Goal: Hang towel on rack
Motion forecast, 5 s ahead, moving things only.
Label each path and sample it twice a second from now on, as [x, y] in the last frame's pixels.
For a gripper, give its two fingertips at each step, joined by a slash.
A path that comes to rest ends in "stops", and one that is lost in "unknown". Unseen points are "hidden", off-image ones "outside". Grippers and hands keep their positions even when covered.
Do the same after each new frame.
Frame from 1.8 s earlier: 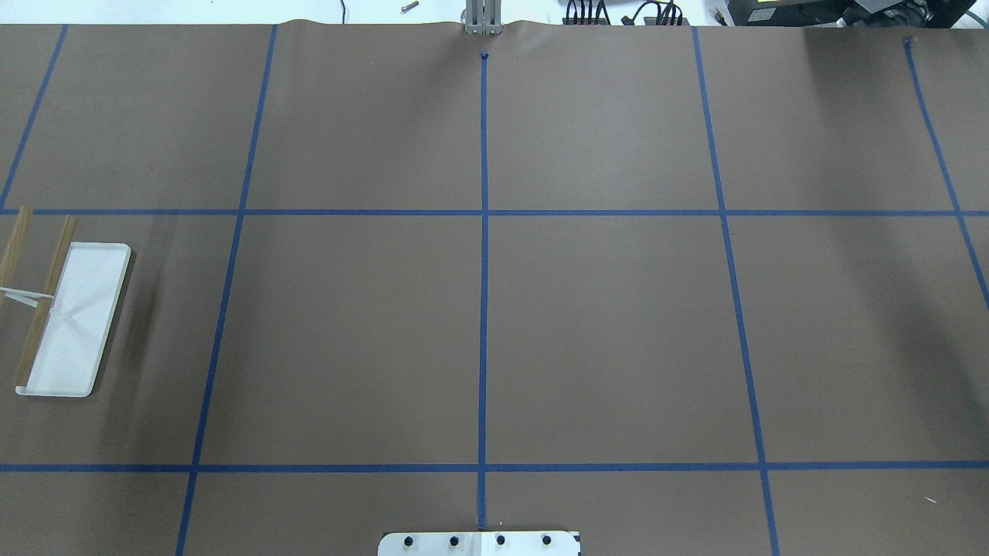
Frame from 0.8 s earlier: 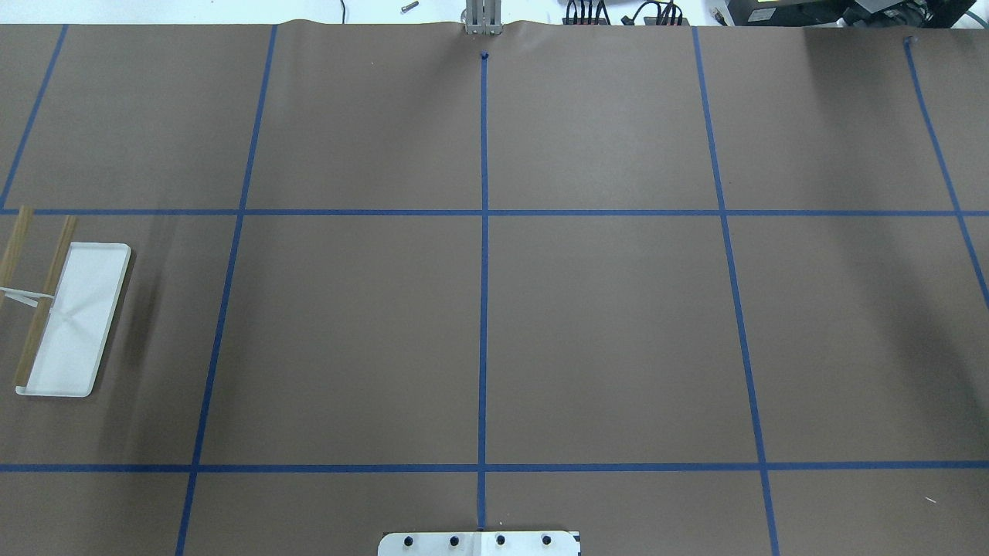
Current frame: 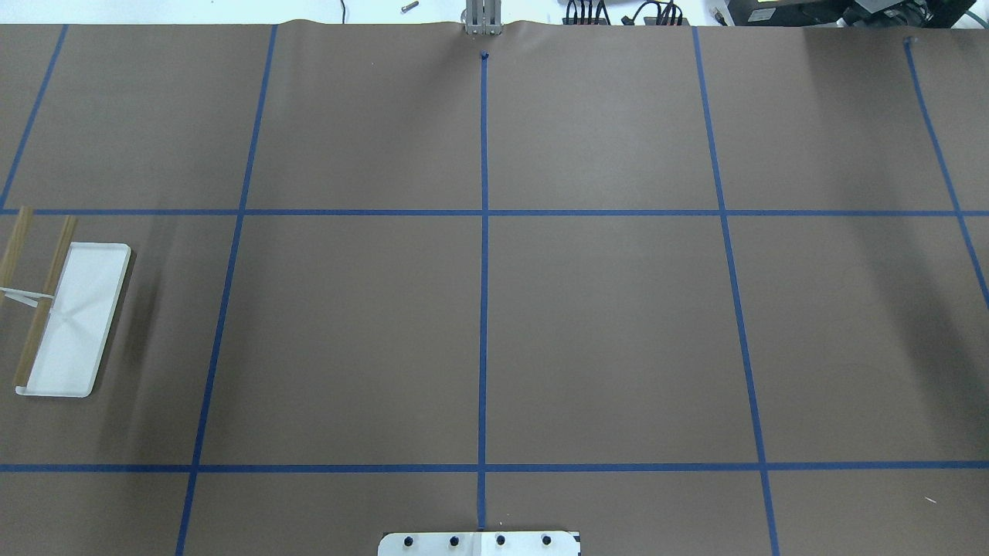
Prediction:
blue towel: hidden hidden hidden hidden hidden hidden hidden hidden hidden [898, 134] [783, 134]
robot's left gripper: outside outside outside outside outside outside outside outside outside outside [4, 131]/[52, 94]
robot's right gripper: outside outside outside outside outside outside outside outside outside [978, 99]/[979, 100] [804, 97]/[806, 98]

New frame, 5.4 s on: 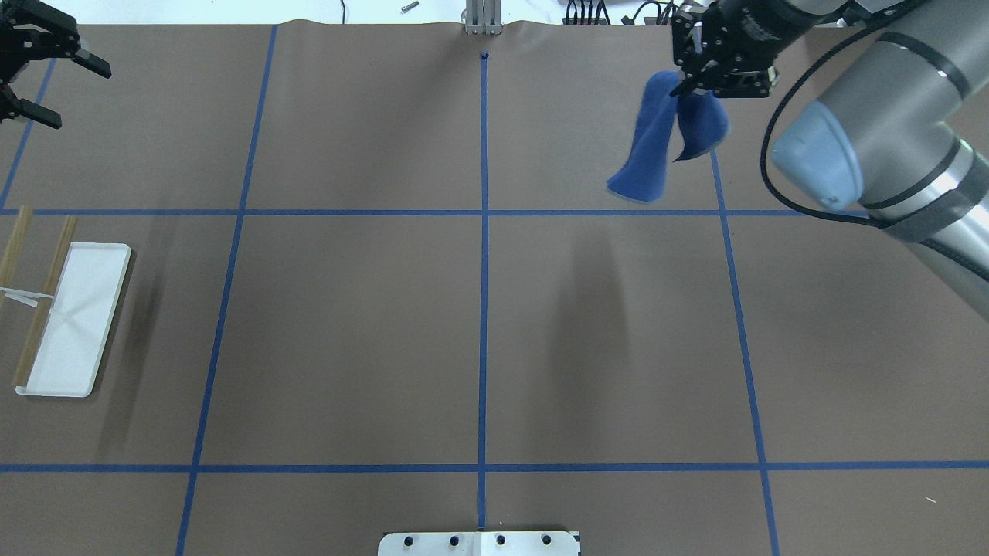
blue towel: [666, 134] [536, 136] [493, 106] [463, 72] [440, 52] [432, 59] [424, 65] [438, 70] [466, 85] [469, 87] [426, 122]
robot's left gripper: [61, 121]/[108, 75] [172, 118]/[212, 56] [307, 156]/[324, 81] [346, 151]/[352, 74] [381, 139]/[380, 60] [390, 135]/[387, 55] [393, 130]/[389, 50] [397, 117]/[394, 64] [396, 88]/[396, 86] [396, 86]/[396, 84] [368, 88]/[368, 86]
robot's right gripper: [679, 94]/[680, 95] [548, 86]/[549, 87] [484, 26]/[485, 28] outside outside outside/[442, 1] [431, 4]/[431, 6] [458, 17]/[458, 19] [496, 38]/[496, 40] [505, 41]/[505, 44] [507, 5]/[515, 67]

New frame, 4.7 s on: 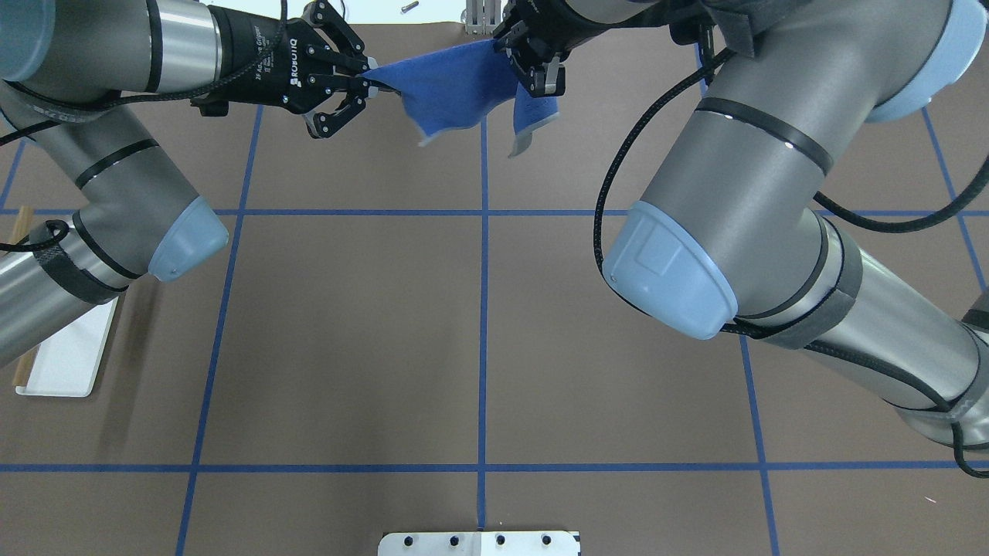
blue towel: [470, 87] [407, 137] [248, 203] [107, 233] [59, 272] [45, 290] [40, 297] stops
robot's left gripper: [395, 85]/[395, 83] [346, 93]/[346, 91] [205, 143]/[205, 141] [79, 171]/[79, 171] [8, 214]/[8, 213] outside outside outside outside outside outside
robot's right gripper: [504, 36]/[506, 49] outside/[525, 69] outside/[579, 85] [580, 19]/[609, 100] [591, 25]/[622, 103] [622, 38]/[661, 107] [648, 43]/[690, 108] [665, 52]/[710, 112] [683, 63]/[732, 117] [747, 104]/[810, 139] [877, 137]/[953, 144]

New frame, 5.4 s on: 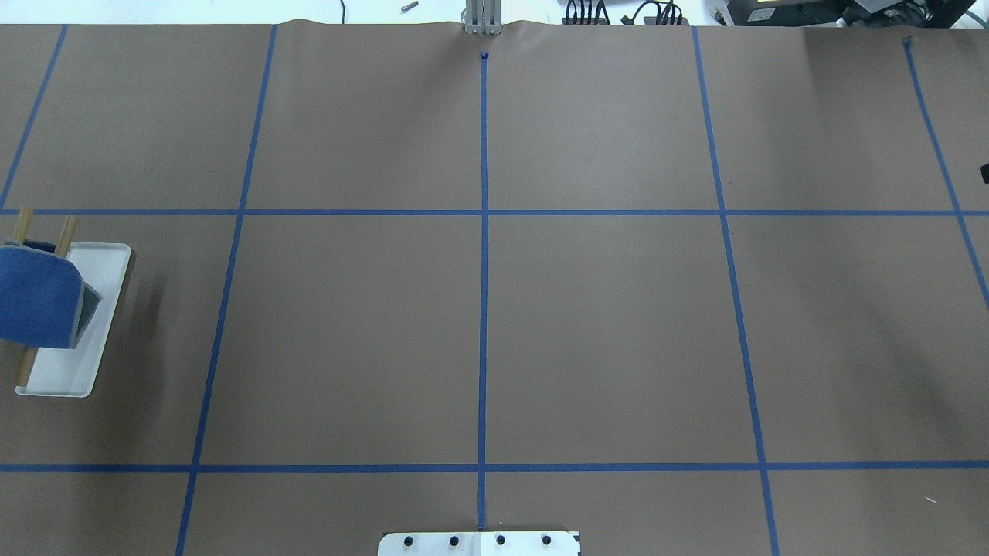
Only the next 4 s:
robot's right gripper: [982, 173]/outside outside outside outside outside outside outside outside outside

